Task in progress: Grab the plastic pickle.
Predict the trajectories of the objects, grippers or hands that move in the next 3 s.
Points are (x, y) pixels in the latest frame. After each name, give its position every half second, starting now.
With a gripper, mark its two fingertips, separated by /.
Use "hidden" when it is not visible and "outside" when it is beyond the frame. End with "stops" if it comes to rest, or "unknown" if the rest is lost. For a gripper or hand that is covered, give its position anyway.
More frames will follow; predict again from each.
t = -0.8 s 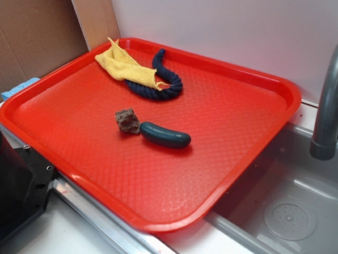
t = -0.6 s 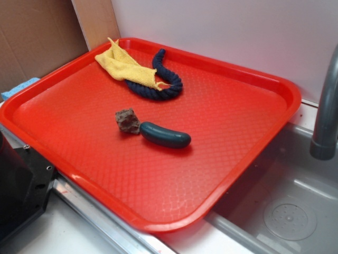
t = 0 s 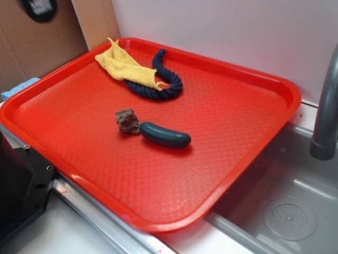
dark green plastic pickle: (165, 136) (165, 136) (165, 136) (165, 136) (165, 136) (160, 125) (125, 67)
robot's right gripper: outside/(48, 13) (105, 30)/(107, 56) (157, 72)/(146, 97) (177, 113)/(162, 139) (179, 136)/(163, 164) (178, 140)/(169, 160) (143, 78)/(144, 94)

